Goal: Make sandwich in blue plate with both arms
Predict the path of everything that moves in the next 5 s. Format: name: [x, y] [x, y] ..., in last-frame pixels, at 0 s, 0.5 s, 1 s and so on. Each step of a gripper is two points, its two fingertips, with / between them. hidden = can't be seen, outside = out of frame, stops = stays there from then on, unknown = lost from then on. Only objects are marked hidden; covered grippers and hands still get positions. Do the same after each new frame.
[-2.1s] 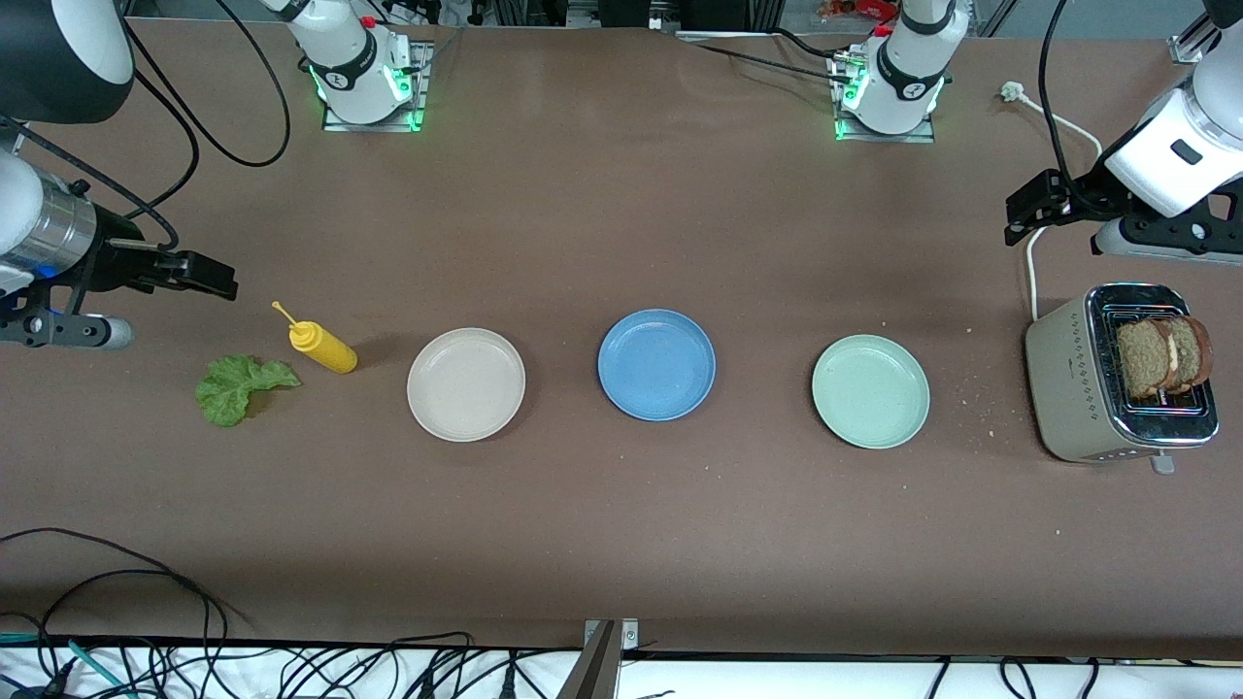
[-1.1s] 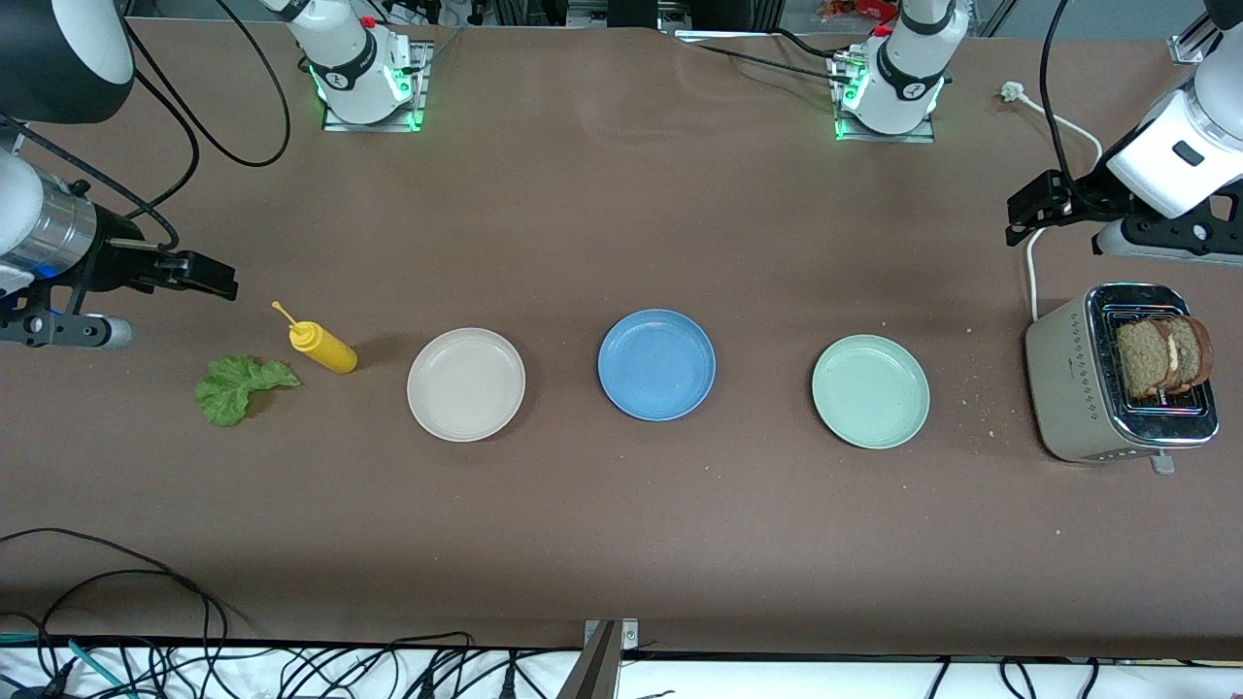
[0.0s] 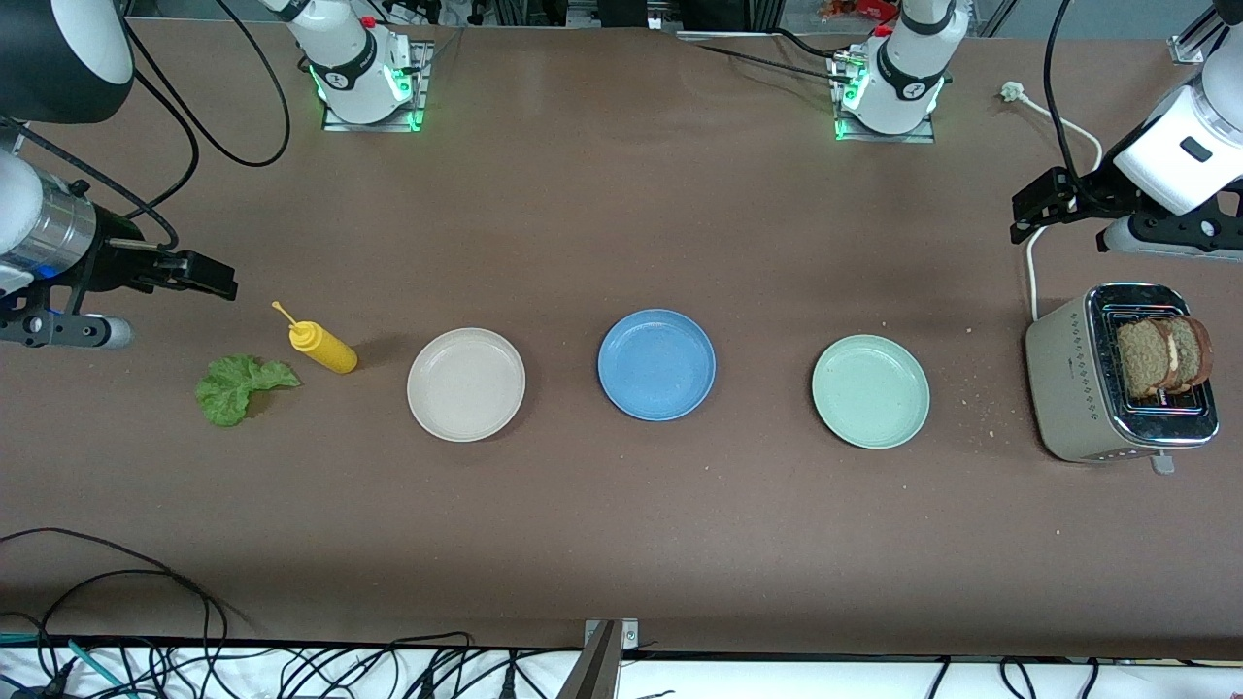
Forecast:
robot's left gripper: [1016, 235]/[1095, 243] [1015, 235]/[1094, 243] [1034, 235]/[1113, 240] [1035, 234]/[1114, 239] [1046, 235]/[1125, 239] [1042, 235]/[1121, 239] [1044, 225]/[1124, 229] [1051, 225]/[1134, 230] [1038, 224]/[1120, 231] stops

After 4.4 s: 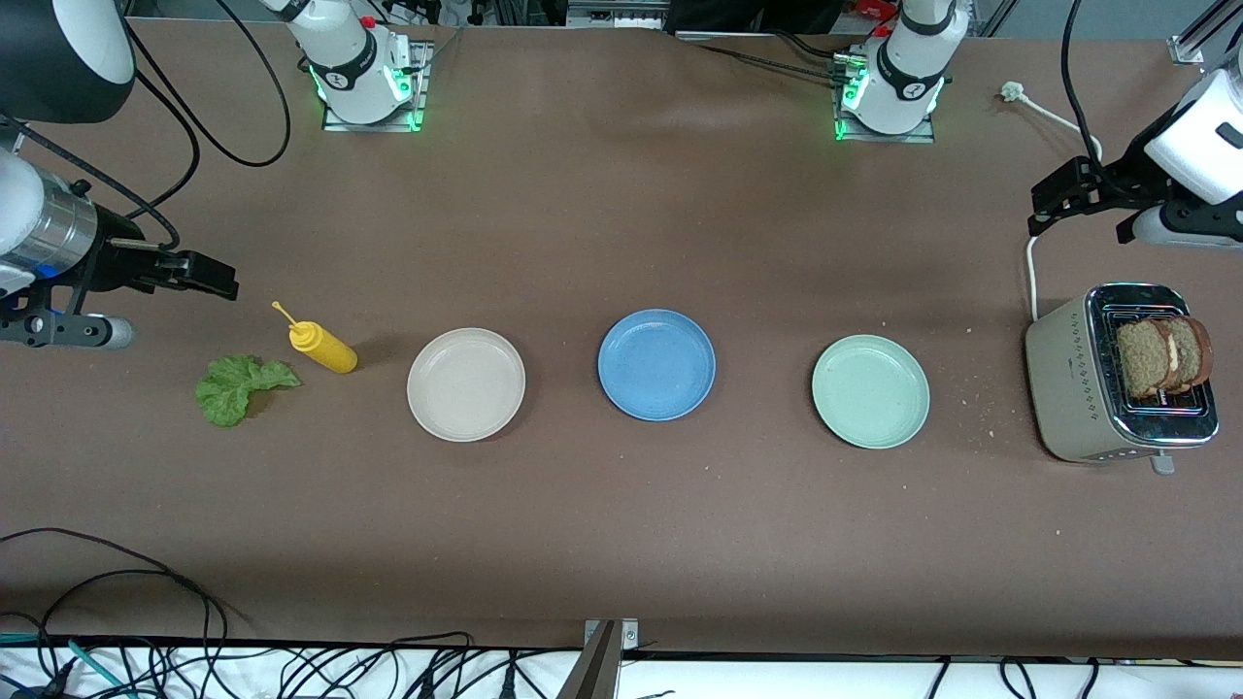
bread slice: [1140, 359] [1140, 359] [1140, 359] [1140, 359] [1140, 359] [1140, 359] [1140, 359] [1143, 356] [1107, 336] [952, 312] [776, 325]
robot's left gripper: [1034, 227]/[1116, 234] [1031, 230]/[1112, 237] [1095, 272]/[1173, 276] [1156, 338]/[1226, 341] [1118, 355]/[1179, 362] [1123, 354]/[1183, 359] [1127, 351]/[1163, 354] [1152, 354]/[1161, 355] [1146, 316]/[1153, 318] [972, 290]/[978, 294] [785, 319]/[788, 323]

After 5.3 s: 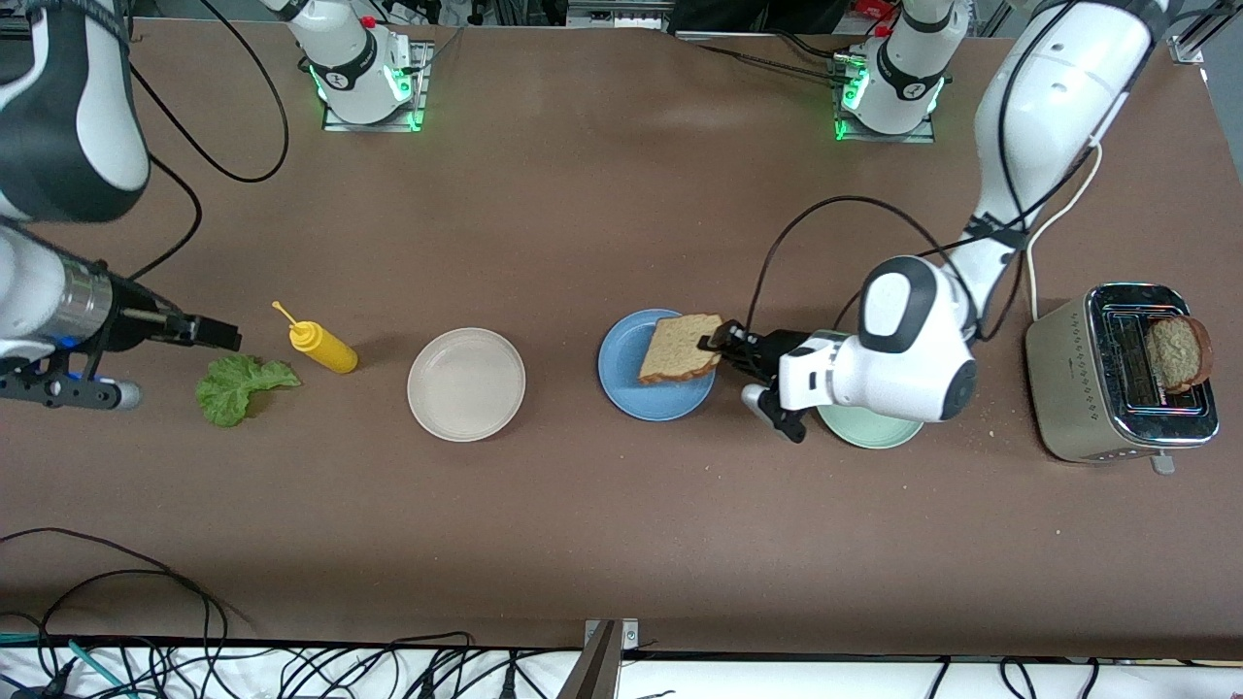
bread slice: [680, 348] [652, 365] [668, 368] stops
green lettuce leaf: [239, 386] [239, 386] [239, 386] [239, 386] [239, 386] [242, 386] [236, 383] [211, 388] [184, 381] [234, 370] [359, 362]
robot's left gripper: [703, 341]/[706, 344] [666, 359]/[669, 361] [687, 364]/[692, 367] [689, 357]/[710, 372] [676, 347]/[703, 369] [700, 356]/[729, 385] [764, 377]/[801, 410] [866, 358]/[915, 393] [946, 324]/[1016, 357] [997, 270]/[1076, 294] [994, 250]/[1070, 272]
robot's right gripper: [164, 332]/[233, 341] [152, 359]/[217, 369] [159, 382]/[220, 383] [181, 371]/[237, 368] [193, 376]/[246, 366] [204, 382]/[252, 369] [222, 378]/[241, 372] [209, 385]/[215, 384] [164, 377]/[170, 375] [218, 368]/[224, 366] [360, 348]/[366, 348]

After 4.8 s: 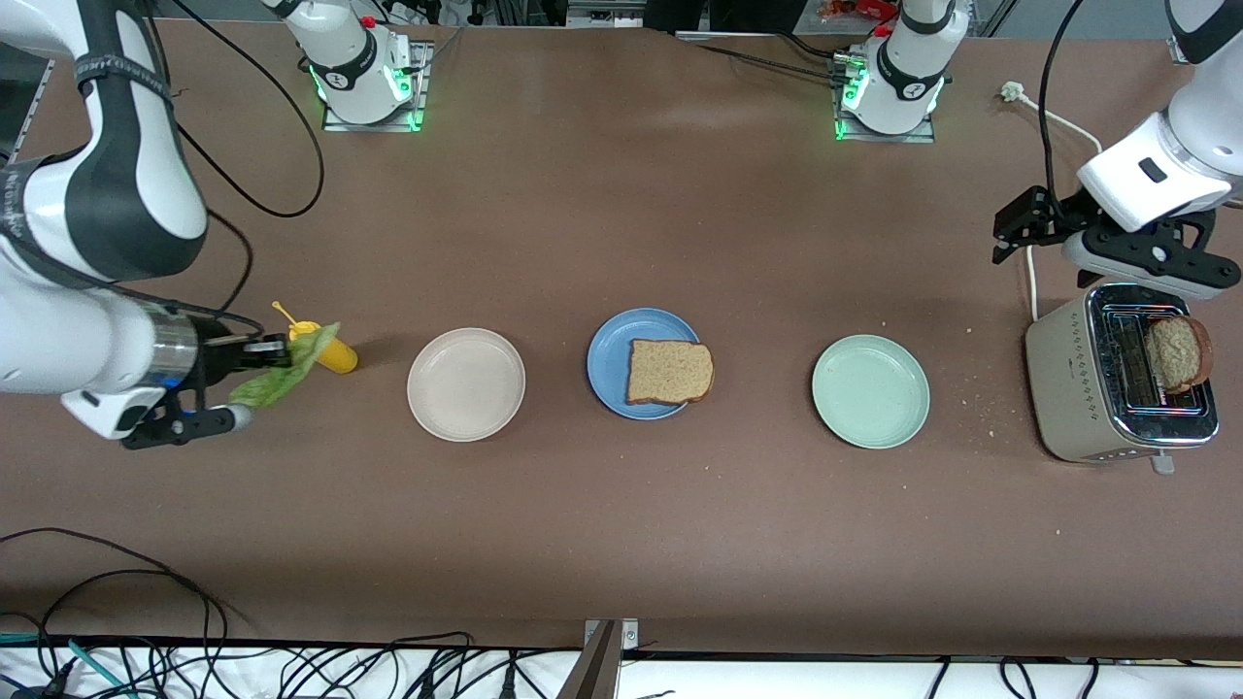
green lettuce leaf: [284, 367] [438, 358] [576, 362] [660, 363] stops
robot's left gripper: [997, 256]/[1075, 278] [997, 250]/[1073, 270] [1000, 245]/[1077, 266] [1006, 244]/[1083, 263] stops
robot's right gripper: [284, 360]/[290, 359] [445, 346]/[450, 347] [604, 358]/[608, 360] [669, 356]/[673, 359] [662, 346]/[666, 349] [660, 344]/[664, 347] [650, 338]/[671, 354] [635, 331]/[672, 362] [543, 318]/[587, 351] [396, 320]/[452, 331] [257, 335]/[314, 317]

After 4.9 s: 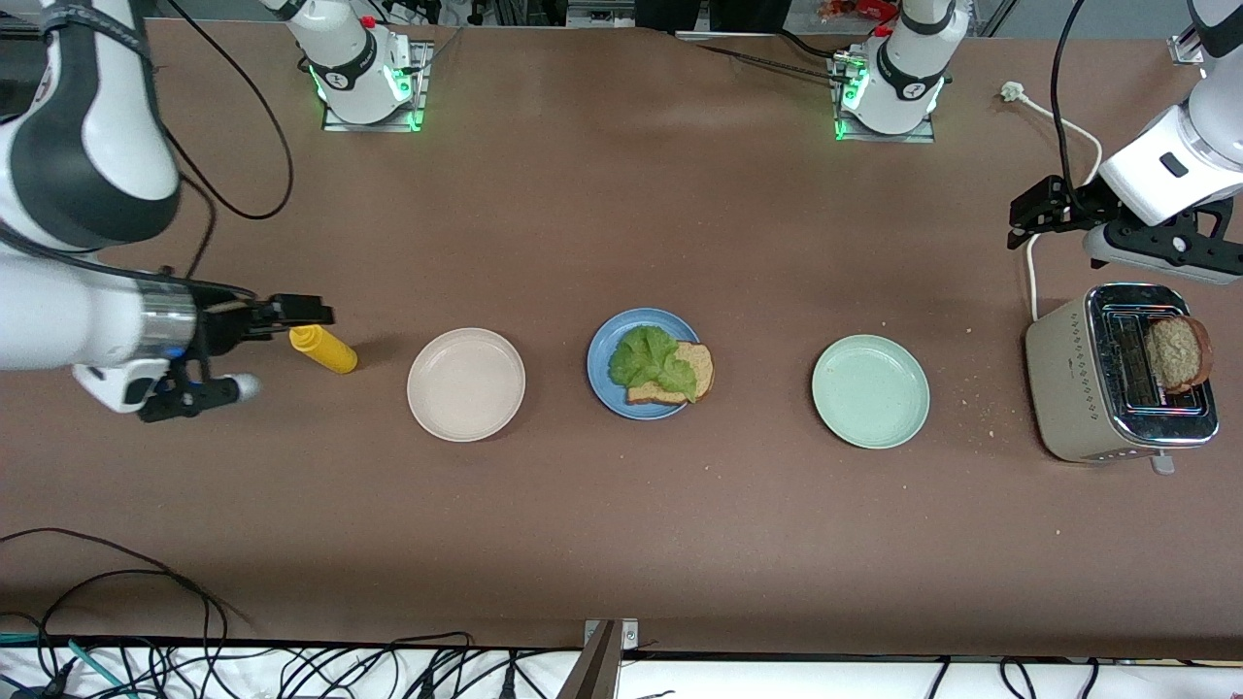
yellow mustard bottle: [322, 346] [322, 346] [322, 346] [322, 346] [322, 346] [322, 346] [322, 346] [323, 346] [324, 348] [339, 359] [333, 372]
robot's left gripper: [1013, 242]/[1090, 260] [1012, 242]/[1089, 260] [1012, 242]/[1089, 260] [1012, 242]/[1089, 260] [1014, 243]/[1091, 261] [1036, 245]/[1113, 260] stops
robot's right gripper: [272, 332]/[329, 317] [206, 350]/[240, 310] [217, 362]/[225, 306] [217, 368]/[216, 309] [219, 367]/[219, 310] [248, 367]/[248, 313] [269, 369]/[269, 317] [299, 377]/[300, 326] [320, 385]/[320, 334] [349, 382]/[348, 350] [346, 381]/[345, 365]

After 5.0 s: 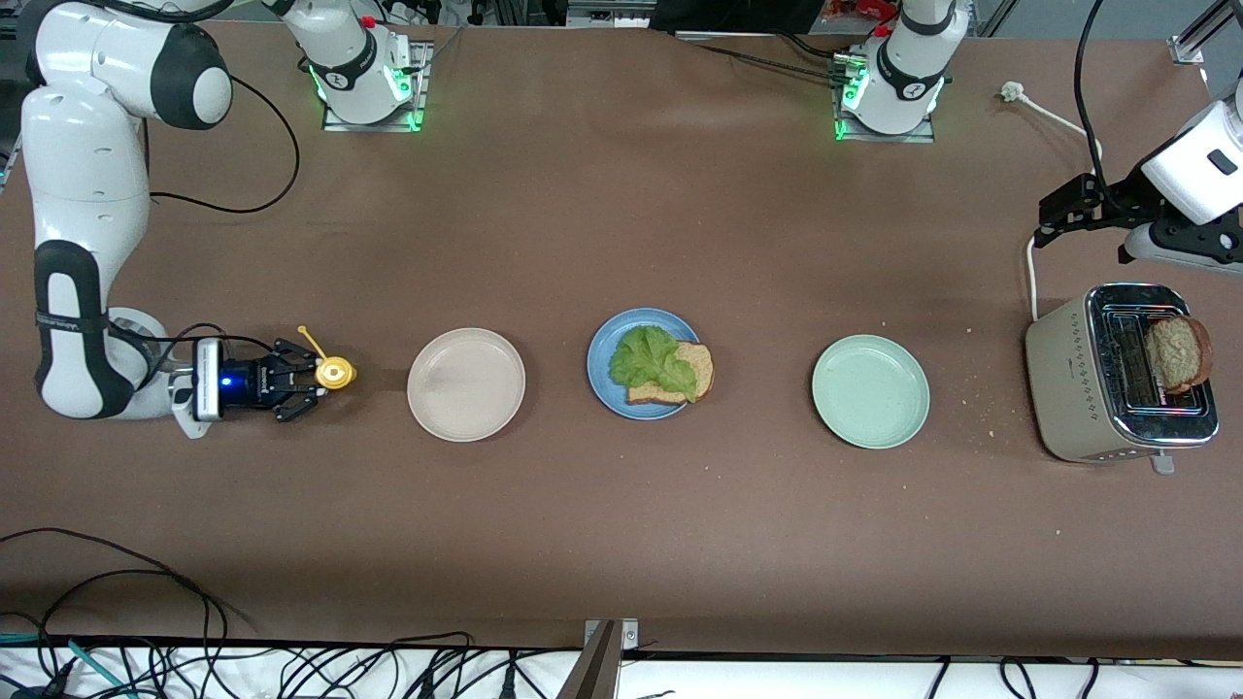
yellow mustard bottle: [332, 373] [297, 399] [326, 422] [423, 426] [518, 398] [578, 342] [590, 312] [575, 313] [496, 316] [373, 323] [295, 321]
robot's left gripper: [1040, 240]/[1117, 255] [1040, 240]/[1117, 255] [1040, 240]/[1117, 255] [1040, 240]/[1117, 255] [1040, 240]/[1117, 255] [1041, 240]/[1118, 255] [1050, 241]/[1128, 255] [1077, 253]/[1152, 261] [1133, 295]/[1207, 303] [1159, 328]/[1226, 343] [1166, 342]/[1209, 349]
robot's right gripper: [344, 382]/[343, 367] [302, 397]/[301, 392] [325, 418]/[326, 413] [405, 424]/[408, 419] [487, 387]/[491, 383] [559, 337]/[562, 332] [586, 306]/[587, 303] [571, 318]/[573, 314] [467, 309]/[470, 305] [347, 324]/[349, 318] [293, 324]/[292, 318]

